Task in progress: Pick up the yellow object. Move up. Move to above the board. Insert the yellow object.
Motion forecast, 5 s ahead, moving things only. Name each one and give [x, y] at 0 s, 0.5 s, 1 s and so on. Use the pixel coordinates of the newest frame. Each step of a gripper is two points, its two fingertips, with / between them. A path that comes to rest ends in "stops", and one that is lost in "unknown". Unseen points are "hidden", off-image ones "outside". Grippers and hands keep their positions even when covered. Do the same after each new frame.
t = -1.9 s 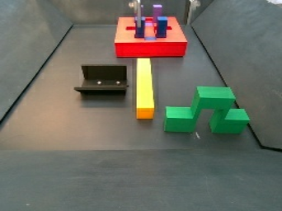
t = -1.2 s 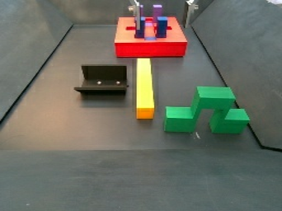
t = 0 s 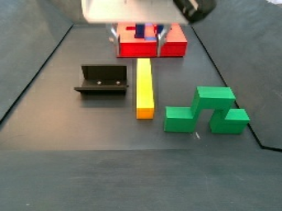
yellow rectangular bar: [145, 87] [145, 87] [146, 87] [148, 87] [149, 87] [148, 85] [146, 81] [145, 77] [144, 64] hidden hidden
gripper: [119, 54]/[155, 55] [125, 72]/[158, 73] [129, 79]/[160, 80] [130, 83]/[161, 83] [137, 86]/[156, 86] [139, 84]/[153, 84] [137, 81]/[151, 81] [134, 78]/[148, 79] [134, 63]/[148, 63] [132, 1]/[151, 2] outside

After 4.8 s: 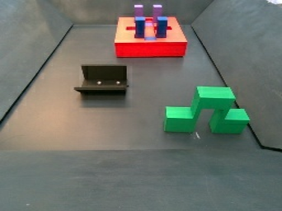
yellow rectangular bar: hidden hidden hidden hidden hidden [148, 2] [149, 3] [149, 5] [150, 8] [151, 9] [151, 11]
gripper: outside outside outside outside outside outside [142, 4]/[153, 4] [142, 7]/[153, 7] [143, 7]/[154, 7] [144, 8]/[155, 8] [143, 10]/[154, 9]

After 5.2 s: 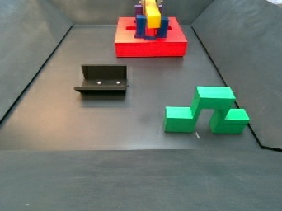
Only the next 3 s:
yellow rectangular bar: [152, 12] [149, 17] [149, 21] [149, 23] [149, 24] stops
gripper: [144, 11]/[155, 11] [141, 16]/[152, 16] [142, 21]/[153, 20] [142, 24]/[152, 23] [142, 24]/[152, 24] stops

